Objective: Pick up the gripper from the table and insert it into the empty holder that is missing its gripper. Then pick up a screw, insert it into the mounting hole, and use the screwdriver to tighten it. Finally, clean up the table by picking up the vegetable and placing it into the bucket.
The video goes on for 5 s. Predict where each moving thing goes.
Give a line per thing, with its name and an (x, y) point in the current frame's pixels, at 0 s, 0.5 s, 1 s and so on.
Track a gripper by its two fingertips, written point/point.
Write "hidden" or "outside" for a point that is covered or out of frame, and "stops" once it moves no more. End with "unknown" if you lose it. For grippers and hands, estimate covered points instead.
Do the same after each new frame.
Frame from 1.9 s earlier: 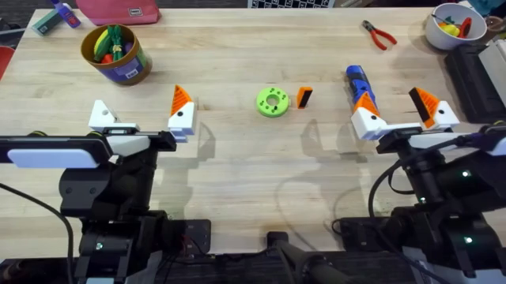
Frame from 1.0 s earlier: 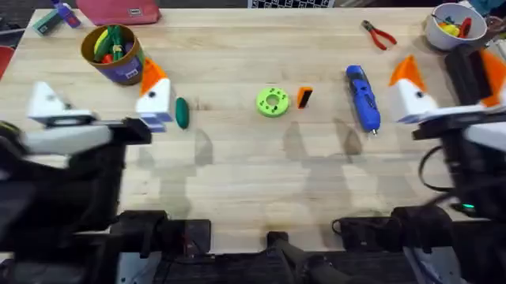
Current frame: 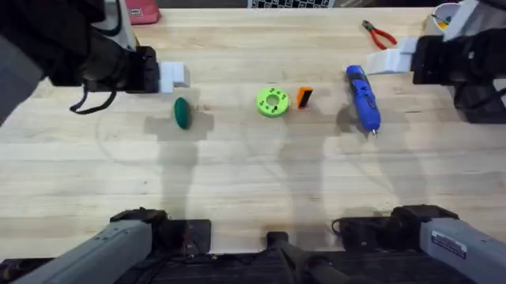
left gripper: (111, 84)/(187, 82) (125, 95)/(192, 95) (153, 114)/(198, 114) (164, 110)/(185, 112) (164, 100)/(176, 103) (146, 84)/(160, 87) (126, 70)/(162, 71) (109, 57)/(181, 56) (101, 44)/(194, 47) (105, 32)/(197, 45) (109, 21)/(201, 43)

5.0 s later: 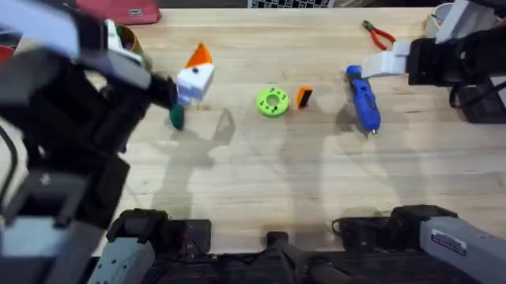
left gripper: (109, 21)/(201, 43) (117, 39)/(207, 60) (125, 57)/(213, 77) (133, 75)/(219, 94) (202, 108)/(259, 159) (209, 114)/(259, 166) (202, 111)/(256, 162) (204, 112)/(257, 164) stops
right gripper: (364, 73)/(437, 70) (364, 73)/(437, 70) (364, 73)/(437, 70) (364, 73)/(437, 70) (364, 73)/(437, 70) (364, 73)/(437, 70) (364, 73)/(437, 70) (364, 73)/(437, 70) (364, 73)/(437, 70) (364, 73)/(437, 70) (345, 78)/(410, 75)

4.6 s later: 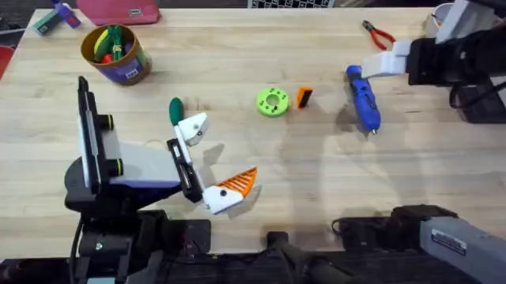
orange gripper finger piece: (304, 97) (304, 97) (304, 97) (304, 97) (304, 97) (304, 97) (304, 97) (304, 96) (309, 77) (306, 56) (279, 76)
right gripper: (364, 73)/(437, 70) (340, 79)/(403, 76) (317, 86)/(370, 82) (293, 92)/(336, 88) (292, 93)/(331, 89) (292, 94)/(327, 91) (292, 95)/(322, 93) (304, 95)/(311, 95) (310, 75)/(317, 78) (309, 55)/(315, 61) (284, 78)/(288, 86)

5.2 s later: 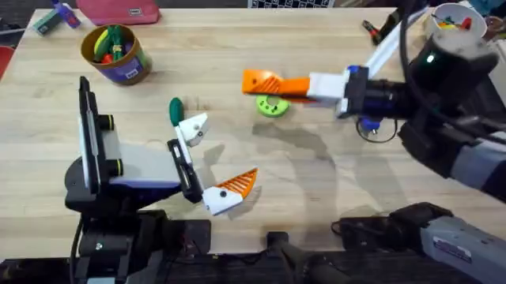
orange gripper finger piece: (268, 84) (257, 106) (246, 129) (237, 134) (227, 135) (225, 132) (225, 131) (225, 130) (225, 129) (217, 128) (209, 127)
left gripper: (206, 114)/(258, 167) (206, 114)/(258, 168) (206, 114)/(258, 168) (206, 114)/(258, 168) (206, 114)/(258, 168) (206, 114)/(258, 168) (206, 114)/(257, 168) (206, 114)/(257, 168) (206, 114)/(257, 167) (218, 117)/(257, 167) (229, 121)/(256, 166)
right gripper: (274, 87)/(277, 95) (265, 106)/(269, 114) (256, 125)/(260, 133) (247, 129)/(251, 138) (238, 130)/(243, 138) (235, 126)/(240, 135) (234, 125)/(239, 134) (233, 125)/(238, 134) (232, 124)/(237, 133) (225, 123)/(231, 132) (218, 121)/(225, 130)

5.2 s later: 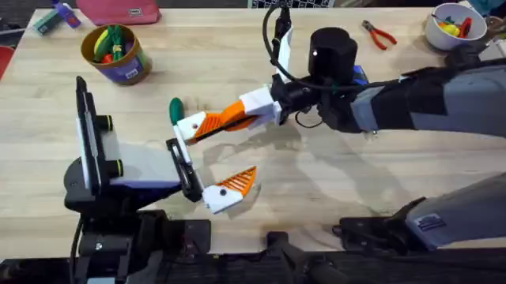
right gripper: (216, 121)/(222, 129) (215, 121)/(221, 129) (214, 121)/(220, 129) (225, 113)/(238, 122) (245, 99)/(268, 111) (263, 89)/(300, 97) (262, 101)/(304, 99) (261, 109)/(293, 104) (263, 111)/(287, 107) (269, 112)/(284, 109) (274, 110)/(279, 109)

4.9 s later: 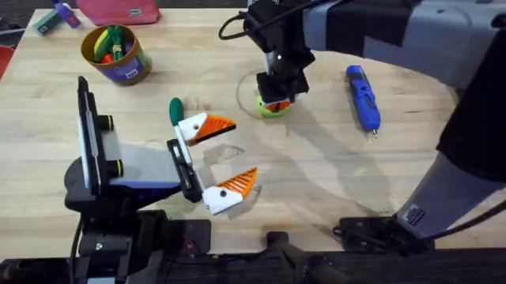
small black screw: (275, 108) (275, 105) (274, 101) (283, 69) (272, 51) (237, 77) hidden hidden hidden hidden (196, 126)
right gripper: (274, 110)/(279, 110) (273, 106)/(278, 105) (272, 101)/(277, 100) (281, 68)/(286, 68) (270, 48)/(275, 48) (235, 75)/(239, 75) (211, 101)/(216, 100) (200, 114)/(205, 114) (189, 127)/(194, 128) (192, 126)/(196, 126) (194, 125)/(198, 125)

